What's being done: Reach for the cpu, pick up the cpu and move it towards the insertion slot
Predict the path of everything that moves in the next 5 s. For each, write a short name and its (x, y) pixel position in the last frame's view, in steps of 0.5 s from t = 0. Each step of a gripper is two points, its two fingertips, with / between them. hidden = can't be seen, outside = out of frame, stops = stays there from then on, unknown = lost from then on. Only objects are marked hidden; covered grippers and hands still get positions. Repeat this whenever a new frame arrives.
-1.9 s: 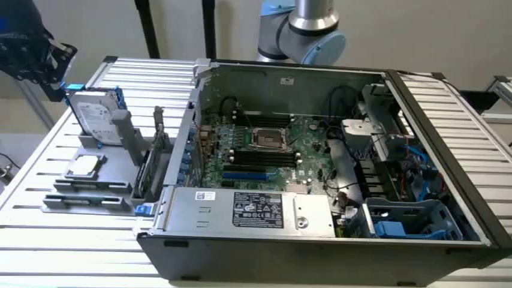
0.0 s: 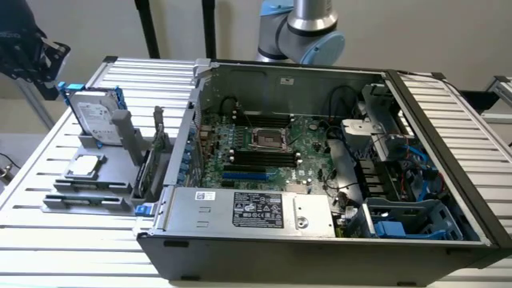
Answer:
black two-finger gripper: (49, 98)/(54, 98) (44, 98)/(55, 98) (40, 97)/(56, 98) (35, 97)/(57, 98) (29, 96)/(63, 97) (28, 98)/(66, 99) (30, 102)/(68, 103) (33, 106)/(70, 107) (35, 110)/(72, 111) (38, 114)/(74, 115) (41, 118)/(76, 119)

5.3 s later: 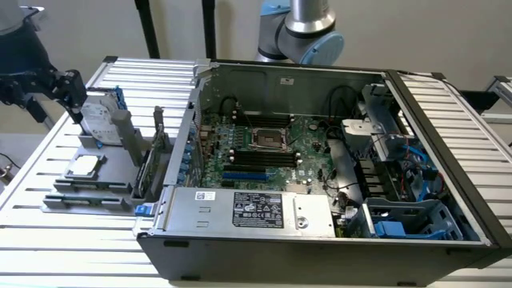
black two-finger gripper: (42, 121)/(78, 122) (44, 125)/(80, 126) (46, 128)/(82, 130) (48, 132)/(84, 134) (51, 136)/(86, 137) (54, 139)/(88, 141) (56, 143)/(90, 144) (59, 146)/(91, 148) (60, 149)/(92, 151) (62, 152)/(94, 154) (63, 155)/(95, 157)

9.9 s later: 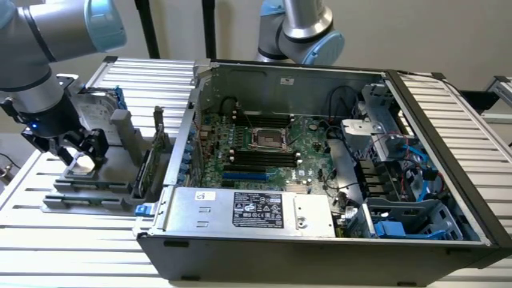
square silver CPU: (84, 165) (84, 165) (84, 165) (84, 165) (84, 165) (84, 165) (83, 165) (82, 165) (79, 161) (77, 157) (75, 154)
black two-finger gripper: (70, 165)/(99, 166) (70, 165)/(99, 166) (70, 165)/(99, 166) (70, 165)/(99, 166) (70, 165)/(99, 166) (72, 165)/(97, 166) (73, 165)/(97, 166) (73, 165)/(96, 166) (71, 161)/(94, 163) (69, 157)/(91, 159) (67, 154)/(89, 156)

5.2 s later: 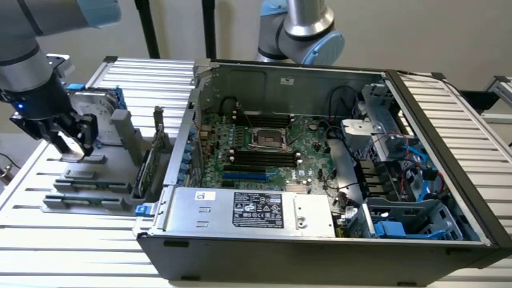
square silver CPU: (74, 152) (72, 144) (70, 135) (68, 127) (67, 118) (73, 109) (82, 102) (94, 98) (107, 95) (121, 94) (135, 92)
black two-finger gripper: (66, 152)/(88, 154) (63, 144)/(87, 146) (60, 135)/(85, 138) (57, 127)/(84, 129) (55, 118)/(83, 121) (60, 109)/(88, 112) (69, 101)/(98, 104) (80, 97)/(110, 100) (93, 95)/(123, 98) (107, 93)/(136, 97) (120, 92)/(150, 95)

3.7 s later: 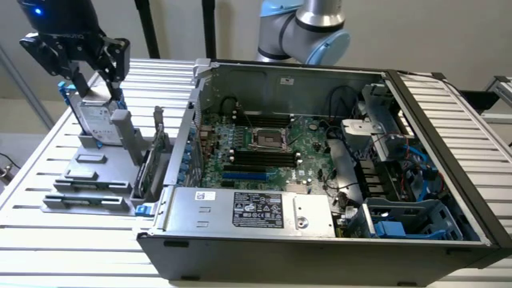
square silver CPU: (98, 96) (112, 94) (126, 93) (140, 91) (154, 90) (168, 90) (182, 90) (196, 90) (209, 92) (223, 94) (236, 97)
black two-finger gripper: (85, 95)/(114, 98) (99, 94)/(128, 97) (112, 93)/(142, 96) (126, 92)/(156, 95) (140, 91)/(169, 94) (153, 91)/(183, 94) (167, 91)/(197, 94) (181, 92)/(211, 95) (195, 93)/(225, 96) (209, 96)/(238, 99) (223, 99)/(252, 102)

